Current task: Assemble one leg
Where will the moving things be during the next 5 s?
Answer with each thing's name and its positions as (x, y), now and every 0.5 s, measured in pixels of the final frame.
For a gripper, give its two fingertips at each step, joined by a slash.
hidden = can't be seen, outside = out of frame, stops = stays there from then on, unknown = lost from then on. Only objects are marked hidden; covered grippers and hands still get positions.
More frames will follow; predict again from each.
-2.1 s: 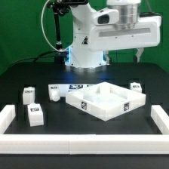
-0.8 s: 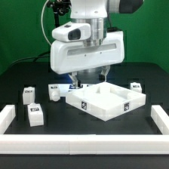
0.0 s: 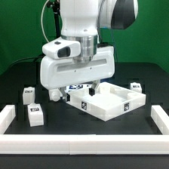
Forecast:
white square tabletop: (106, 100) (106, 100) (108, 102) (110, 105) (111, 107) (111, 111) (125, 120) (126, 120) (128, 122) (129, 123) (129, 123)
gripper: (68, 103)/(89, 98) (71, 108)/(92, 103) (77, 107)/(85, 105) (77, 105)/(79, 105) (76, 106)/(78, 106) (76, 106)/(78, 106) (82, 118)/(85, 118) (85, 119)/(87, 119) (88, 122)/(90, 122) (85, 122)/(93, 122) (95, 94)/(121, 93)

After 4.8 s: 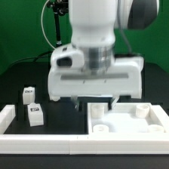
white table leg: (136, 91) (136, 91) (136, 91) (136, 91) (136, 91) (136, 91) (136, 91) (136, 87) (137, 81) (138, 75) (147, 69)
gripper: (84, 110)/(106, 110) (103, 87)/(130, 86) (123, 84)/(148, 85) (128, 79)/(152, 81) (123, 81)/(146, 84) (126, 85)/(148, 88) (128, 88)/(149, 91) (133, 88)/(142, 90) (129, 73)/(140, 73) (131, 78)/(142, 77) (140, 61)/(154, 60)

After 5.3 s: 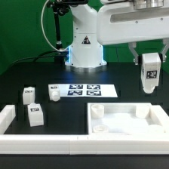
white table leg: (151, 72) (158, 84) (157, 91) (149, 105) (155, 107) (160, 106) (160, 102) (159, 106) (158, 112) stops
gripper: (142, 63)/(157, 62) (150, 73)/(166, 72) (146, 81)/(162, 80) (141, 93)/(155, 92) (151, 94)/(165, 94) (152, 97)/(166, 97) (152, 91)/(166, 90) (150, 96)/(164, 95) (151, 102)/(165, 101) (149, 102)/(165, 102) (146, 99)/outside

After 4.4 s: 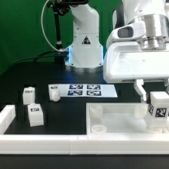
gripper: (149, 102)/(165, 102) (144, 102)/outside (151, 99)/outside (142, 105)/outside (150, 103)/(166, 104) (158, 103)/outside (161, 104)/outside (145, 103)/outside (145, 105)/outside (154, 106)/(167, 106) (151, 107)/(166, 109)

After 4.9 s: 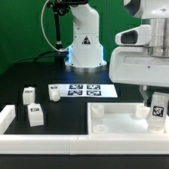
gripper: (153, 107)/(167, 108) (151, 106)/(161, 110) (146, 104)/outside (143, 106)/outside (146, 107)/outside (153, 107)/(167, 108) (154, 107)/(167, 110) (156, 107)/(165, 111) (143, 107)/outside (146, 108)/outside (153, 108)/(167, 110)

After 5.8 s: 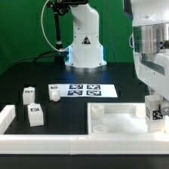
gripper: (158, 108)/(164, 112) (151, 106)/outside (143, 109)/outside (150, 109)/outside (155, 108)/(167, 112) (159, 108)/(164, 113) (146, 108)/outside (140, 111)/outside (145, 111)/(167, 112) (150, 110)/(162, 113) (155, 109)/(158, 114)

